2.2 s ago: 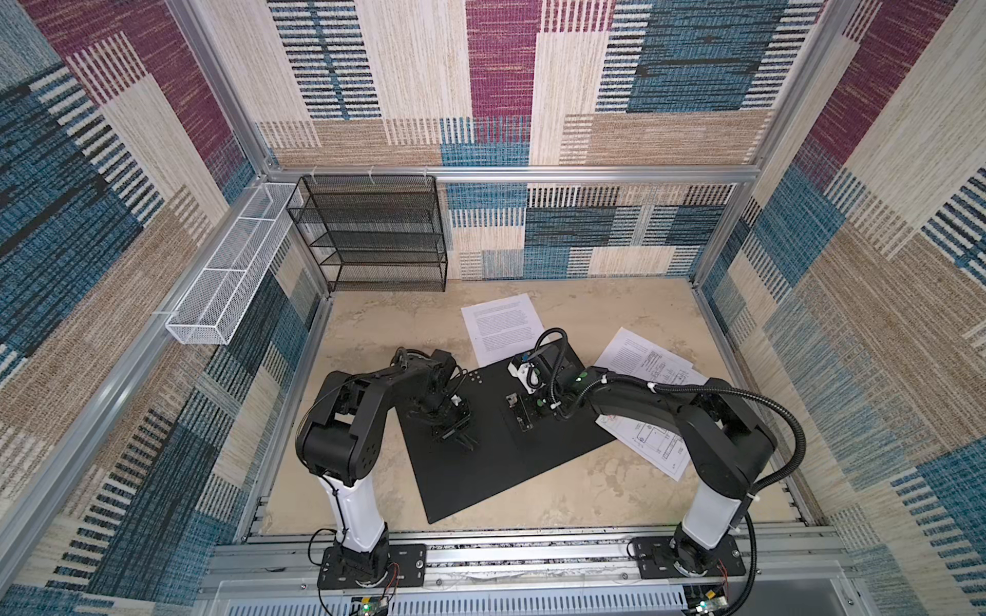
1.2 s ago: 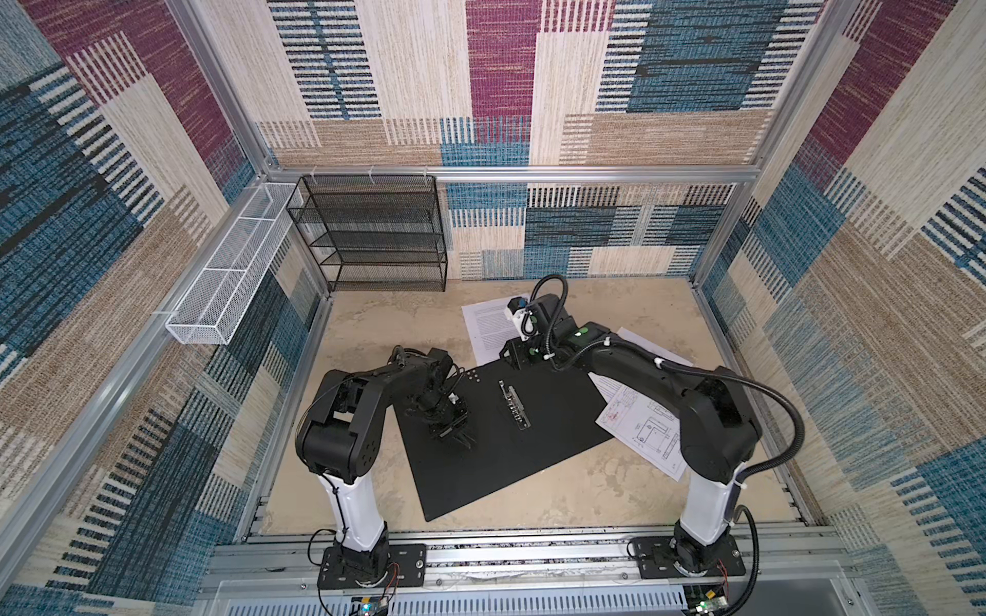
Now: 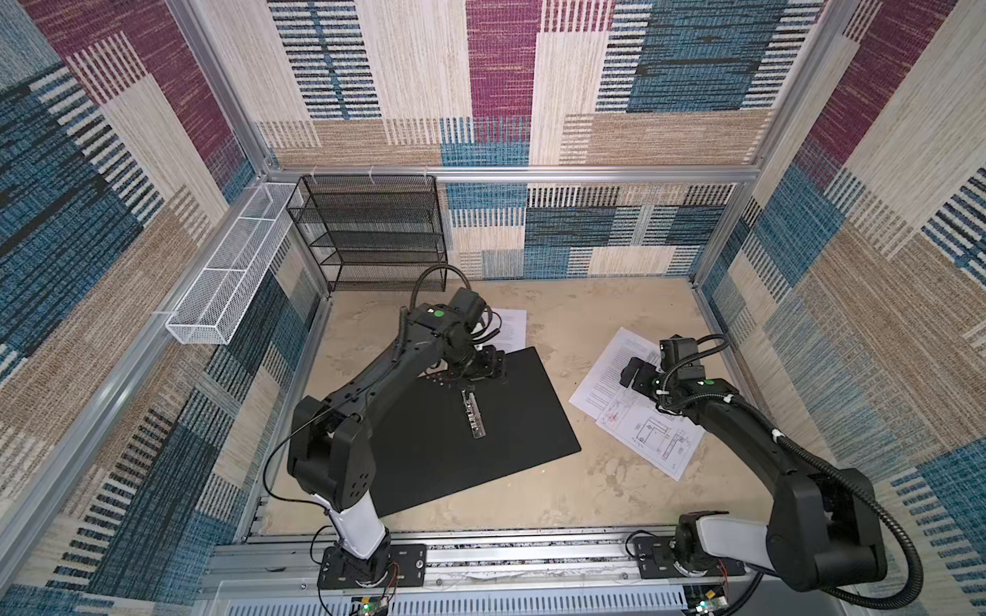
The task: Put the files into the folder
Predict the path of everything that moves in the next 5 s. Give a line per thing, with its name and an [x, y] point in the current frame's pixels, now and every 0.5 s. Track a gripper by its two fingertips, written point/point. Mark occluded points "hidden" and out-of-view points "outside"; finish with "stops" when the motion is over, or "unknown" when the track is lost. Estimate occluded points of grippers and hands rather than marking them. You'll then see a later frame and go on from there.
sheet with technical drawing: [653, 427] [650, 422] [637, 418] [616, 414] [613, 400] [614, 399] [617, 397] [619, 395] [622, 389] [604, 373] [563, 367]
sheet with printed text: [632, 382] [631, 380] [617, 379] [593, 379] [589, 380] [590, 383] stops
robot's left gripper: [476, 385]/[508, 379] [541, 401]/[577, 402] [549, 402]/[584, 402] [559, 396]/[584, 394] [564, 405]/[586, 403] [566, 414]/[588, 413] [567, 422]/[589, 420] [568, 423]/[590, 420] [573, 418]/[599, 413] [555, 366]/[582, 356] [451, 395]/[478, 378]
robot's right gripper: [625, 372]/[659, 391] [634, 384]/[665, 408] [596, 382]/[625, 397] [592, 372]/[622, 383] [630, 394]/[660, 417] [631, 400]/[660, 425] [623, 392]/[646, 417] [623, 401]/[644, 429] [641, 401]/[645, 405] [627, 359]/[628, 359] [557, 345]/[558, 345]

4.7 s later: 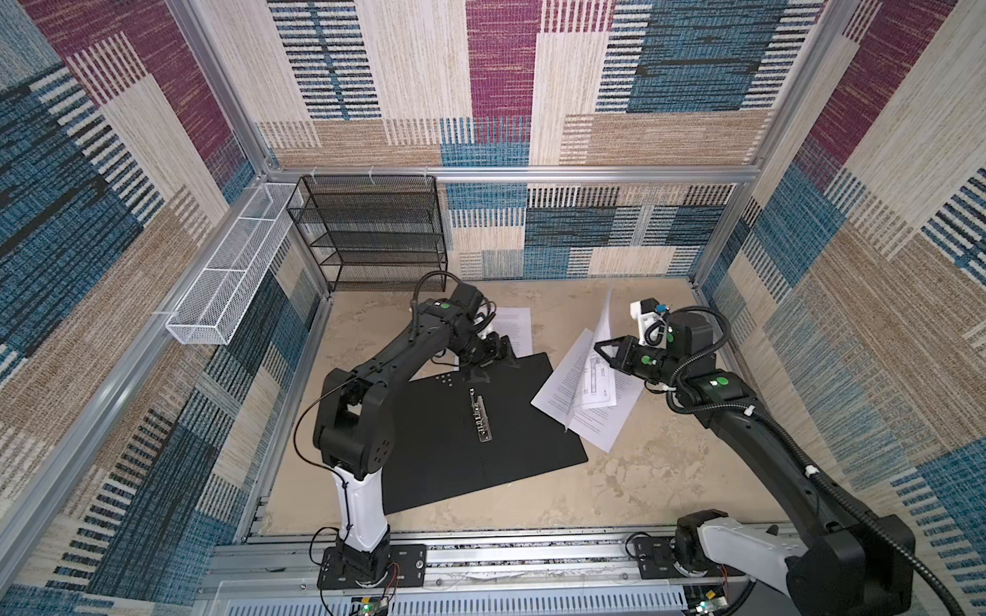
sheet with technical drawing: [595, 365] [535, 370] [528, 407] stops
robot's left gripper: [491, 378]/[518, 364] [439, 412]/[466, 394] [435, 422]/[461, 404] [435, 424]/[461, 407] [435, 424]/[461, 407] [435, 424]/[461, 406] [439, 405]/[465, 388] [478, 377]/[506, 367] [550, 384]/[578, 378] [560, 394]/[587, 389] [560, 401]/[586, 396]
robot's right gripper: [595, 346]/[595, 346] [552, 366]/[553, 366] [550, 395]/[550, 395] [543, 400]/[543, 400] [540, 397]/[549, 400] [539, 393]/[557, 398] [539, 392]/[564, 397] [554, 380]/[586, 385] [606, 372]/[639, 388] [618, 368]/[650, 387] [621, 370]/[653, 389]

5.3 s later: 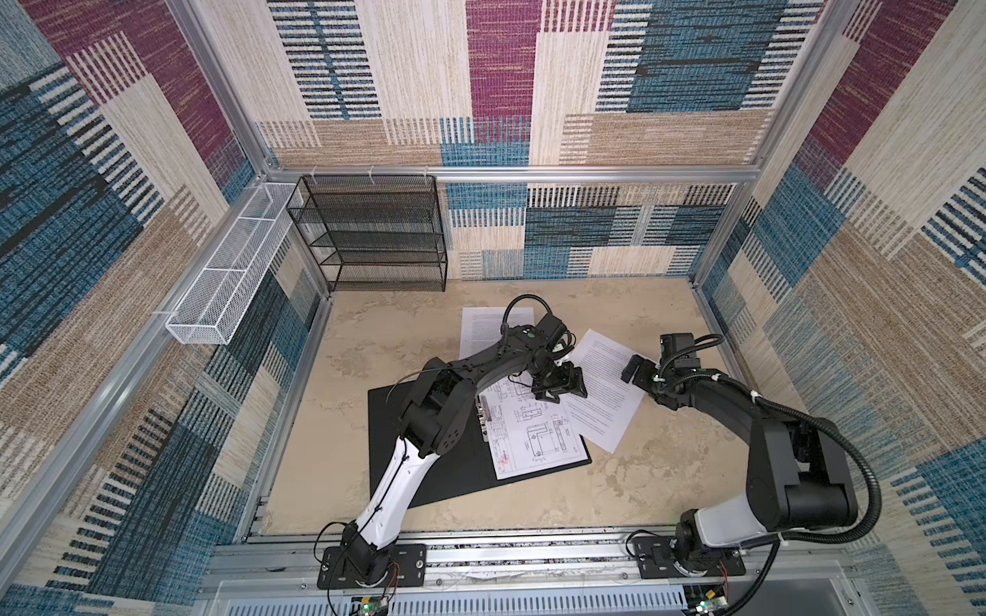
sheet with printed text: [596, 387] [596, 387] [596, 385] [596, 384] [596, 383] [595, 383] [604, 374] [621, 361] [589, 333] [551, 379] [536, 407]
robot's left gripper: [559, 404]/[585, 399] [558, 405]/[583, 399] [558, 405]/[583, 399] [558, 405]/[582, 399] [557, 405]/[582, 398] [559, 400]/[584, 393] [557, 377]/[584, 367] [451, 410]/[480, 395] [436, 417]/[463, 400] stops
robot's right gripper: [624, 372]/[657, 391] [616, 371]/[646, 389] [602, 386]/[627, 405] [602, 389]/[624, 411] [607, 374]/[625, 393] [620, 384]/[624, 388] [621, 394]/[623, 396] [637, 368]/[638, 369] [586, 329]/[586, 329] [564, 370]/[564, 370] [558, 393]/[558, 393]

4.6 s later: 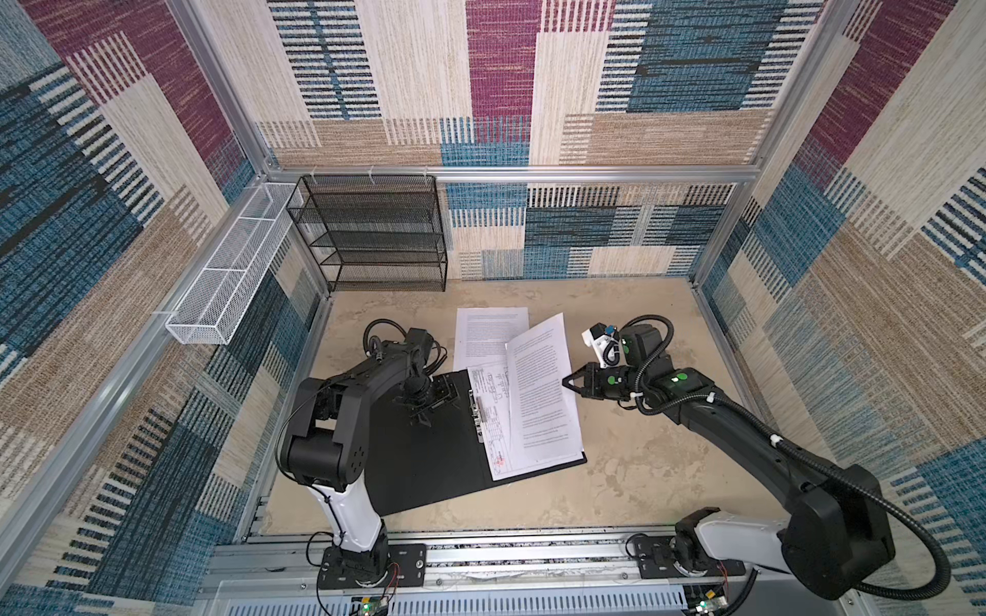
sheet with printed text: [544, 393] [534, 407] [527, 408] stops
robot's left gripper: [432, 422]/[459, 406] [432, 423]/[459, 406] [432, 423]/[459, 406] [432, 423]/[460, 407] [432, 423]/[460, 407] [432, 424]/[460, 407] [433, 423]/[460, 407] [448, 381]/[473, 363] [469, 346]/[493, 330] [468, 347]/[492, 331] [464, 354]/[488, 339]
robot's right gripper: [563, 382]/[564, 382] [556, 394]/[557, 395] [549, 395]/[550, 395] [549, 395]/[549, 395] [550, 399]/[551, 399] [546, 399]/[546, 398] [541, 389]/[562, 387] [535, 365]/[566, 363] [511, 338]/[542, 336] [505, 324]/[535, 325] [504, 333]/[533, 336]

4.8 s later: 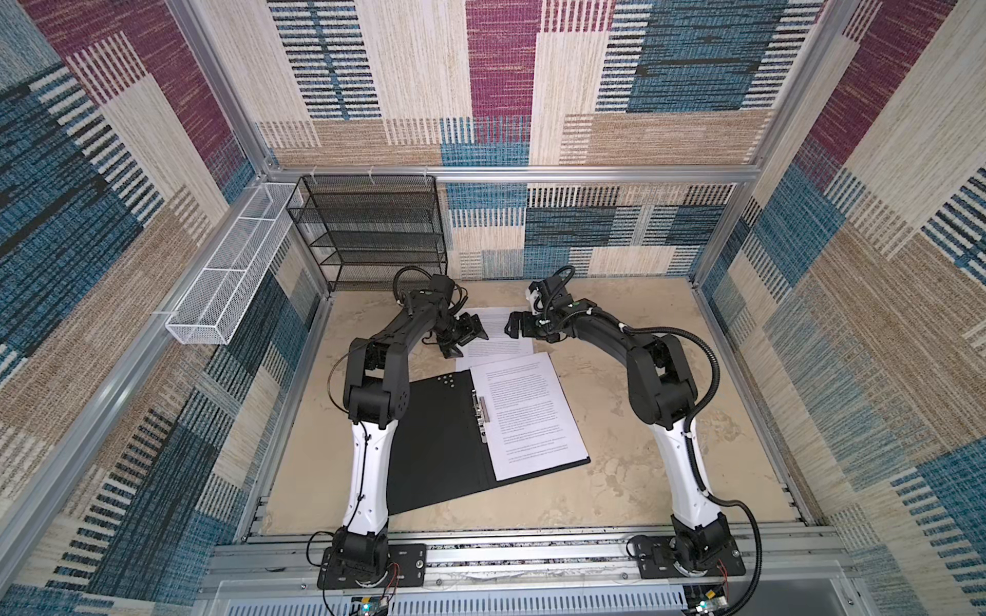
robot's left gripper: [464, 354]/[488, 338] [464, 356]/[487, 341] [464, 357]/[487, 342] [464, 357]/[487, 342] [464, 358]/[487, 342] [464, 358]/[487, 342] [464, 359]/[487, 343] [472, 354]/[493, 338] [473, 353]/[494, 337] [473, 353]/[494, 337] [487, 338]/[507, 320]
robot's right gripper: [506, 329]/[535, 332] [499, 332]/[525, 335] [497, 340]/[521, 346] [499, 335]/[518, 343] [501, 342]/[519, 350] [494, 323]/[509, 330] [491, 320]/[504, 327] [503, 344]/[516, 351] [507, 331]/[522, 335] [518, 334]/[530, 337] [522, 318]/[524, 318]

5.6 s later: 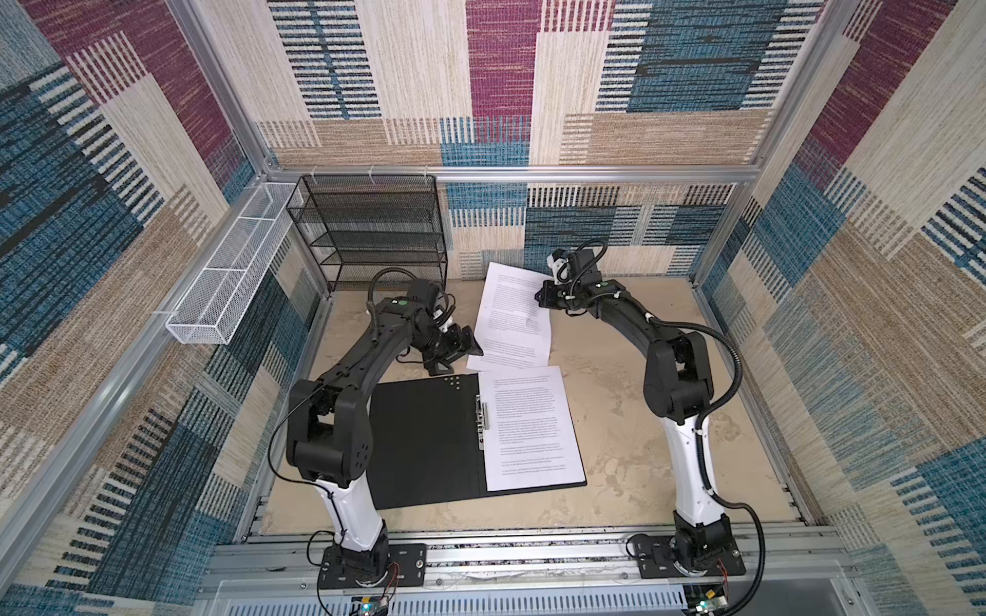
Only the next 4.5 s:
sheet with printed text: [513, 317] [532, 275] [539, 298] [544, 338] [550, 377] [517, 419] [534, 436] [536, 433] [528, 423] [527, 422]
robot's left gripper: [455, 369]/[481, 352] [433, 417]/[460, 398] [429, 429]/[456, 410] stops
robot's right gripper: [536, 295]/[537, 295] [538, 256]/[539, 256] [552, 323]/[552, 323] [557, 357]/[558, 357] [549, 358]/[550, 358] [532, 380]/[532, 380] [554, 393]/[554, 393] [549, 394]/[550, 394] [540, 386]/[540, 386] [530, 387]/[535, 386]

